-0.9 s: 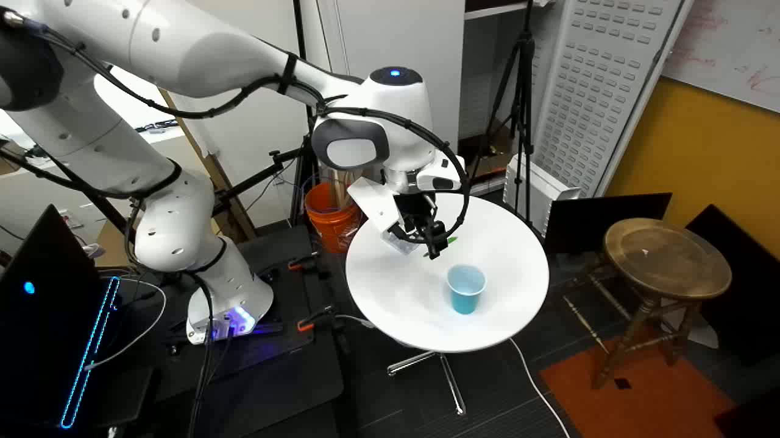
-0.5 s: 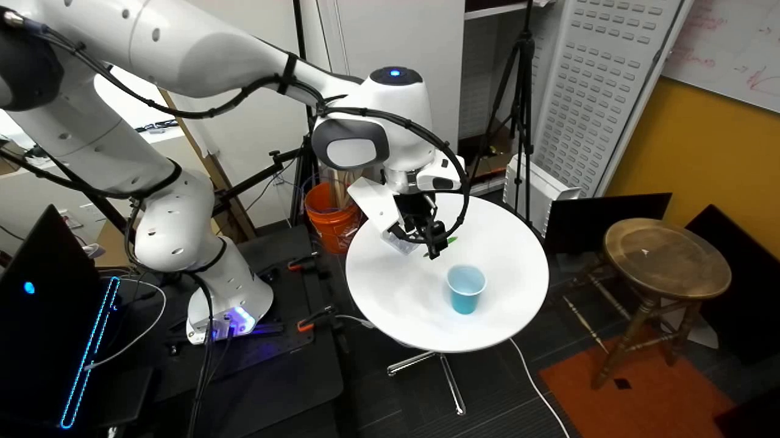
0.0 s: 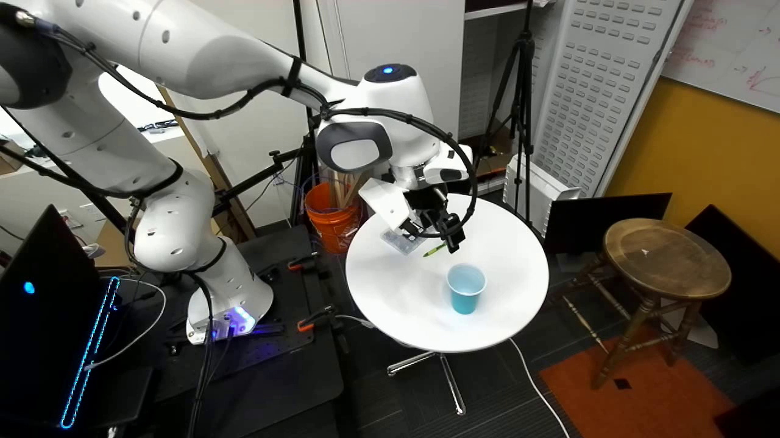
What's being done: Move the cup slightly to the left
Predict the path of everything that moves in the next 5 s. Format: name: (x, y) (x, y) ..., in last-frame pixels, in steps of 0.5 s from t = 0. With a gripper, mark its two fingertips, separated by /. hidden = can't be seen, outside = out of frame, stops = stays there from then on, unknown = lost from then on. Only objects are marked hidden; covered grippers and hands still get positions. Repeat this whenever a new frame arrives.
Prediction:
blue plastic cup: (466, 288) (466, 288) (466, 288) (466, 288) (466, 288) (466, 288) (466, 288) (472, 290) (477, 287) (489, 269) (491, 236)
gripper: (454, 249)/(429, 228) (465, 260)/(440, 239) (468, 272)/(441, 251) (479, 272)/(450, 255) (473, 275)/(445, 257) (466, 281)/(438, 262) (468, 287)/(443, 271) (463, 283)/(454, 278) (464, 279)/(462, 277) (477, 259)/(475, 258) (480, 226)/(478, 225)

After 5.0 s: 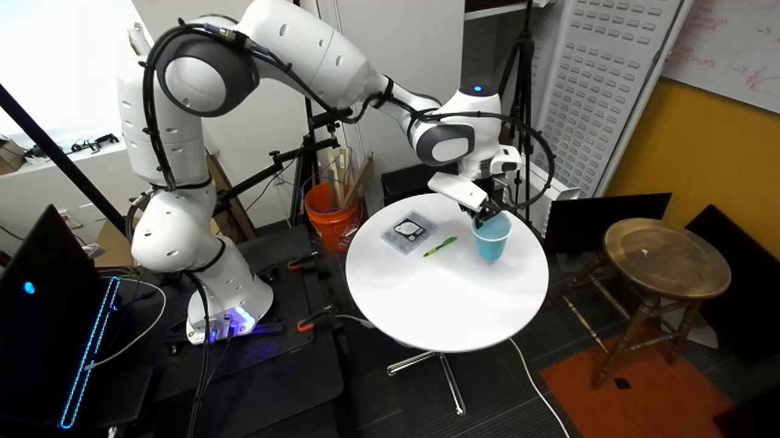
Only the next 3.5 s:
blue plastic cup: (491, 236) (489, 220) (485, 214) (478, 216) stops
gripper: (480, 226)/(478, 225) (476, 211)/(475, 211) (473, 209)/(471, 209) (465, 211)/(463, 211) (468, 215)/(458, 214) (478, 211)/(453, 210) (478, 193)/(451, 195) (483, 171)/(455, 176)

